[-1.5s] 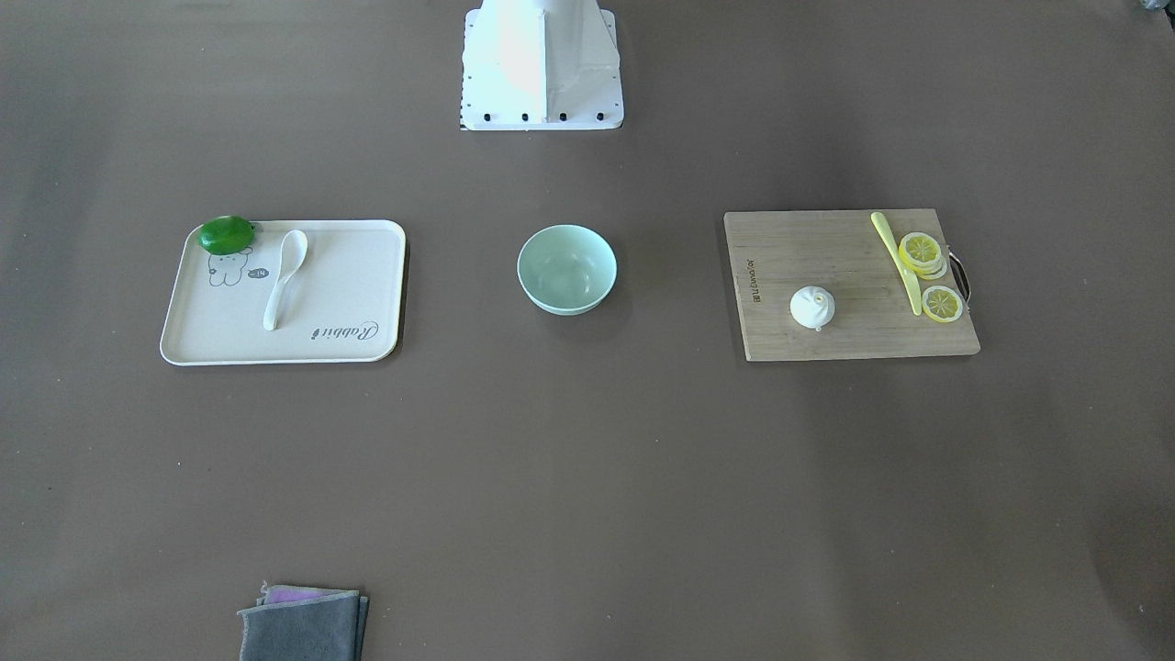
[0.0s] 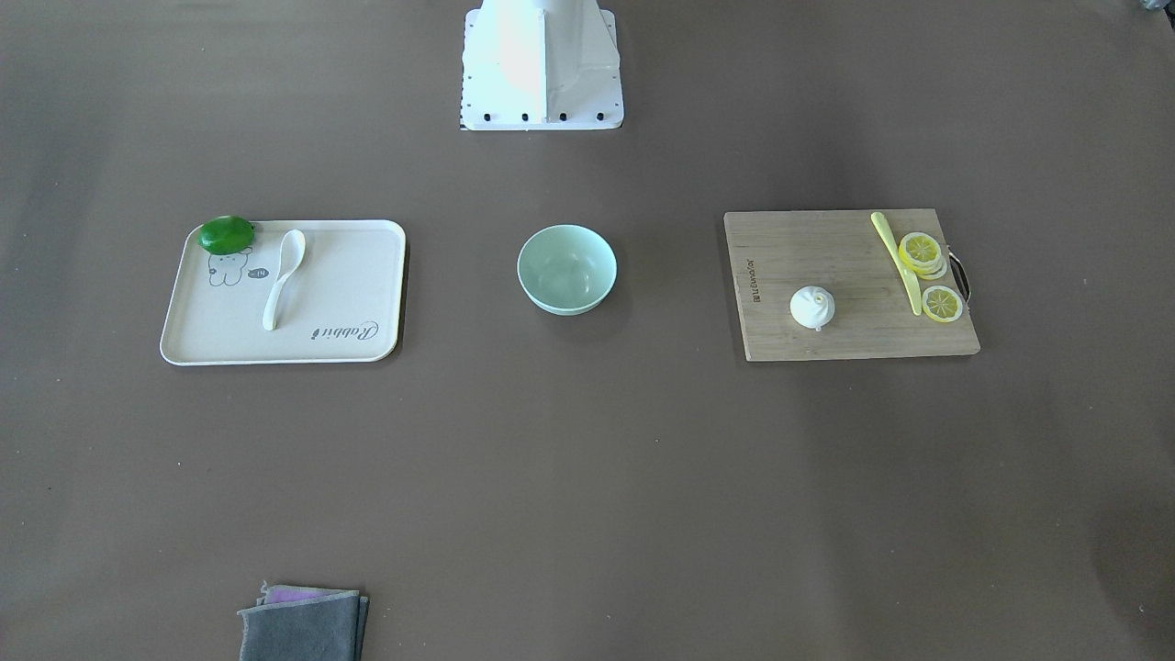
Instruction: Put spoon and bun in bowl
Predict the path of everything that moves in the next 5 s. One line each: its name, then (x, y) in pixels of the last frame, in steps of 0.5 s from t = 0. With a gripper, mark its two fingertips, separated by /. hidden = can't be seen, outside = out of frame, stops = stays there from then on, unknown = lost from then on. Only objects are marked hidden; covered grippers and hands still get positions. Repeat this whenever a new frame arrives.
robot's left gripper: outside outside outside outside (1154, 262)/(1087, 242) (1038, 279)/(973, 264) (957, 299)/(893, 290) (901, 305)/(838, 298) (884, 309)/(822, 302) (880, 309)/(818, 302) (874, 309)/(812, 303)
robot's right gripper: outside outside outside outside outside outside (124, 273)/(55, 289) (210, 279)/(144, 289) (271, 279)/(216, 282) (300, 289)/(255, 291) (291, 290)/(277, 290)

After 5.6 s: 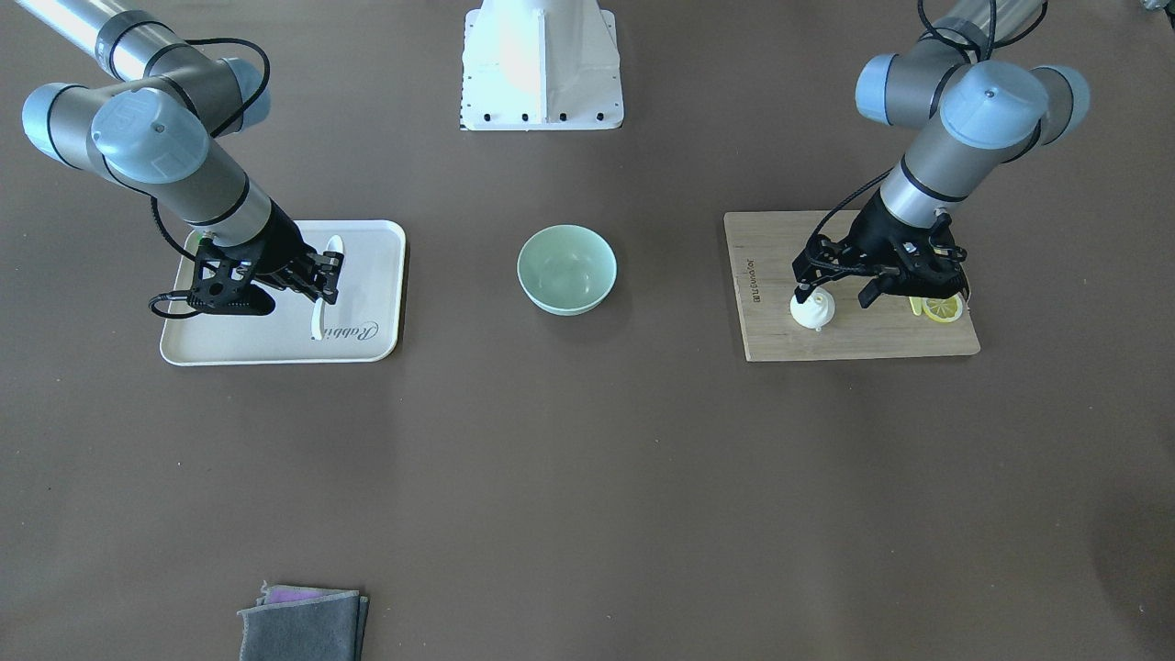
white spoon: (327, 283) (419, 286) (511, 289) (555, 288) stops
white bun: (811, 307) (811, 307) (811, 307) (811, 307) (787, 305) (730, 300) (679, 295) (634, 289) (590, 284) (578, 284) (578, 286)
robot's left gripper: (855, 306)/(796, 300) (837, 299)/(780, 293) (821, 295)/(765, 287) (820, 294)/(770, 288) (805, 297)/(786, 295) (752, 292)/(749, 292) (629, 253)/(627, 253) (596, 240)/(583, 235) (787, 283)/(725, 260) (1025, 295)/(956, 270) outside/(1128, 250)
robot's right gripper: (338, 299)/(327, 299) (472, 289)/(462, 286) (549, 292)/(540, 289) (566, 302)/(532, 288) (562, 310)/(509, 287) (522, 315)/(468, 292) (403, 303)/(349, 283) (301, 317)/(244, 297) (145, 298)/(82, 285) outside outside

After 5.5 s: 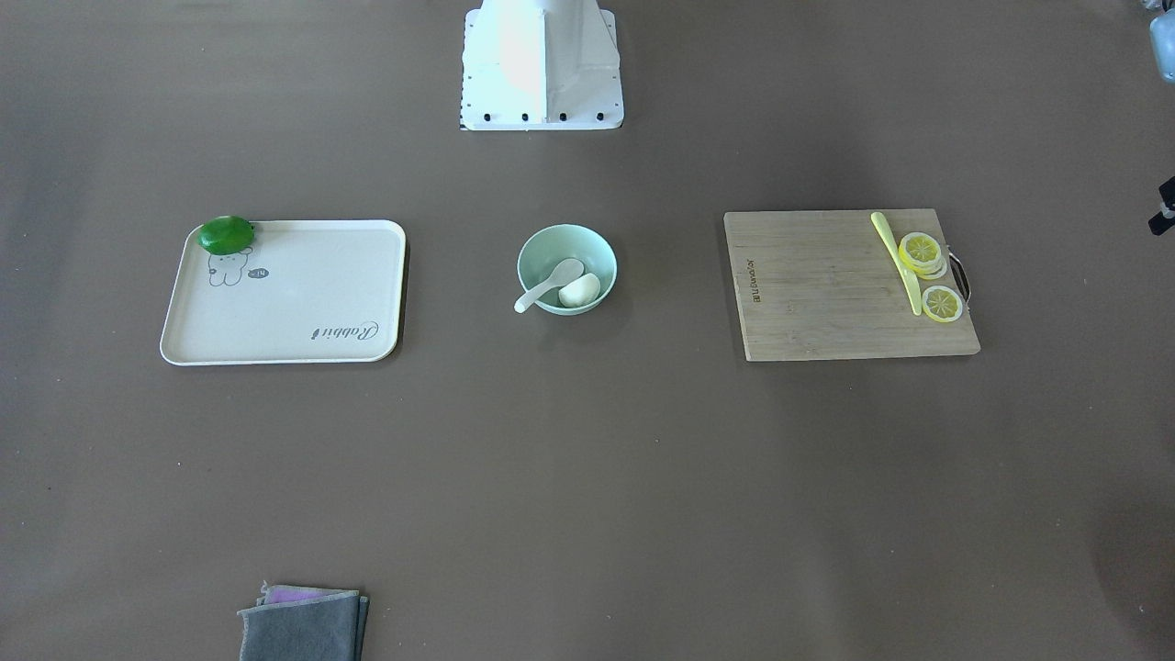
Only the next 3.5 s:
robot's left gripper: outside/(1152, 233) outside/(1160, 227) outside/(1160, 226) outside/(1159, 227) outside/(1159, 228) outside/(1159, 228) outside/(1163, 228) outside

